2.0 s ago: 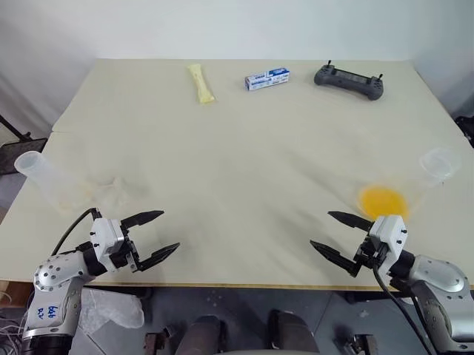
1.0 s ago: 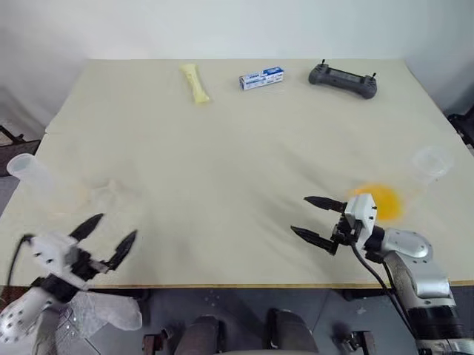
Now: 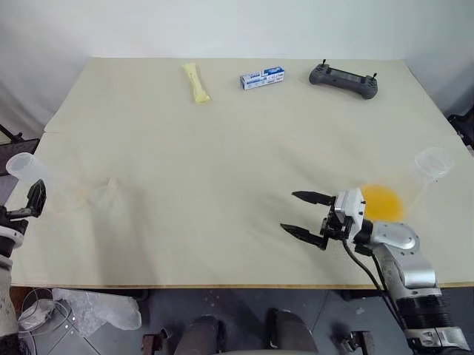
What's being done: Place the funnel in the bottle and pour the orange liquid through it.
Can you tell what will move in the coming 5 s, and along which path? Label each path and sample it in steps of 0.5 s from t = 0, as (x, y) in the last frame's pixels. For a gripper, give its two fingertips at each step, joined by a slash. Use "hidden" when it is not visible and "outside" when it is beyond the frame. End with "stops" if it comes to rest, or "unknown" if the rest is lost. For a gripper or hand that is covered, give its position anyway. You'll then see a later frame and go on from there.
small frosted conical flask: (50, 185) (50, 178) (50, 172) (154, 115) (232, 160) (248, 175) (248, 174) (248, 174) (244, 175) (250, 174) (249, 174)
clear funnel: (104, 195) (104, 194) (103, 194) (108, 193) (114, 190) (116, 189) (116, 189) (116, 189) (110, 191) (115, 189) (113, 189)
left gripper: (0, 180)/(41, 179) (9, 166)/(51, 165) (15, 153)/(56, 153) (150, 88)/(174, 106) (238, 136)/(249, 155) (259, 152)/(267, 173) (255, 149)/(265, 176) (233, 146)/(244, 171) (153, 147)/(173, 172) (46, 203)/(84, 213) (59, 195)/(87, 201)
right gripper: (280, 224)/(291, 193) (280, 223)/(293, 192) (281, 220)/(294, 189) (296, 217)/(310, 186) (307, 229)/(327, 199) (310, 233)/(333, 204) (311, 231)/(334, 202) (312, 226)/(335, 196) (308, 225)/(327, 193) (300, 220)/(312, 188) (303, 224)/(316, 191)

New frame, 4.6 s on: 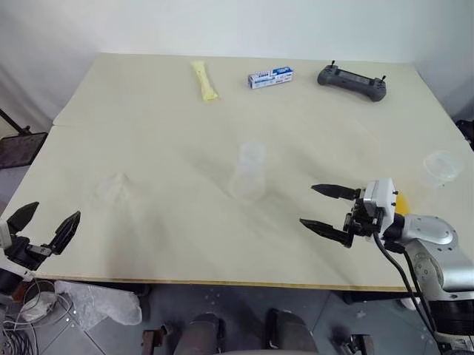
clear funnel: (115, 189) (113, 189) (111, 189) (118, 182) (153, 152) (195, 133) (215, 134) (228, 132) (236, 136) (244, 139) (253, 143)
left gripper: (39, 202)/(79, 211) (63, 193)/(90, 199) (88, 185)/(100, 187) (111, 173)/(115, 174) (151, 143)/(153, 145) (195, 126)/(197, 129) (218, 128)/(220, 131) (230, 126)/(233, 129) (239, 131)/(240, 135) (245, 134)/(247, 141) (250, 135)/(253, 147)
right gripper: (299, 220)/(311, 186) (304, 225)/(318, 192) (309, 230)/(324, 197) (312, 230)/(328, 199) (311, 225)/(328, 193) (309, 220)/(328, 188) (305, 221)/(326, 190) (305, 220)/(326, 189) (306, 222)/(328, 192) stops

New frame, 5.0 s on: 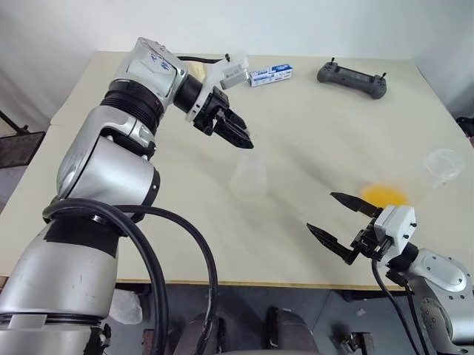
large clear conical flask: (407, 187) (407, 187) (407, 187) (406, 187) (404, 186) (404, 186) (404, 185) (403, 183) (400, 183) (398, 184) (402, 187)
left gripper: (250, 135)/(253, 147) (226, 119)/(229, 140) (201, 104)/(205, 133) (200, 133)/(205, 164) (206, 157)/(210, 190) (201, 163)/(206, 196) (198, 162)/(203, 196) stops
right gripper: (307, 223)/(330, 194) (318, 220)/(345, 192) (329, 217)/(359, 189) (364, 212)/(405, 196) (409, 206)/(461, 202) (414, 187)/(467, 184) (409, 165)/(458, 163) (416, 161)/(455, 159) (409, 163)/(453, 161) (402, 164)/(452, 162) (405, 167)/(456, 167)

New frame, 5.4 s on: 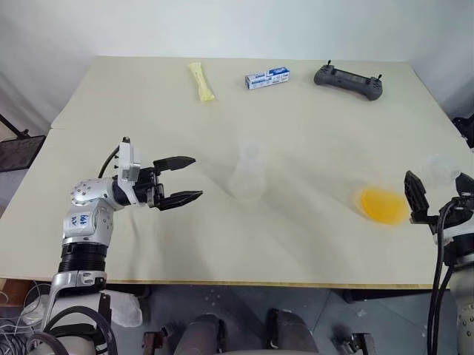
large clear conical flask: (407, 190) (405, 187) (404, 186) (404, 185) (363, 152) (328, 121) (318, 95) (306, 88) (300, 89) (301, 83) (298, 84)
left gripper: (196, 159)/(204, 192) (197, 159)/(204, 192) (197, 159)/(205, 192) (197, 159)/(205, 191) (199, 154)/(205, 187) (202, 152)/(206, 185) (205, 150)/(209, 183) (207, 147)/(210, 179) (207, 143)/(210, 176) stops
right gripper: (408, 171)/(461, 172) (406, 170)/(455, 172) (405, 162)/(456, 168) (408, 154)/(445, 159) (348, 129)/(383, 126) (299, 109)/(328, 95) (275, 106)/(281, 72) (263, 114)/(260, 84) (257, 124)/(250, 94) (259, 121)/(252, 91) (256, 124)/(249, 95)

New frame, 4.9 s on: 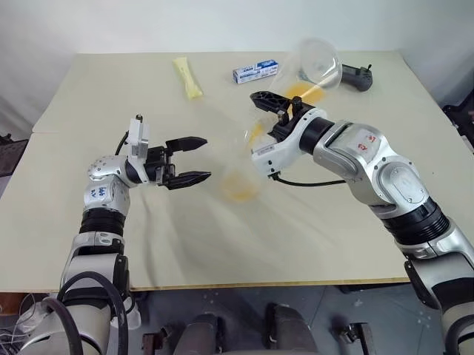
large clear conical flask: (298, 85) (294, 82) (292, 81) (291, 79) (292, 72) (290, 72) (286, 72) (283, 73) (299, 87) (325, 113) (347, 139)
right gripper: (257, 124)/(250, 95) (253, 124)/(246, 95) (252, 124)/(244, 95) (251, 125)/(243, 96) (251, 119)/(243, 89) (249, 119)/(240, 90) (246, 122)/(237, 92) (243, 124)/(234, 94) (259, 111)/(257, 79) (305, 95)/(331, 86) (344, 109)/(378, 106)

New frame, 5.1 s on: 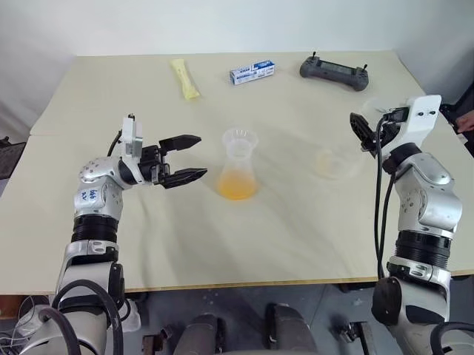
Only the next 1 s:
left gripper: (201, 138)/(207, 170) (200, 138)/(209, 168) (182, 159)/(192, 185)
right gripper: (351, 113)/(385, 111) (350, 102)/(387, 93) (327, 177)/(351, 149)

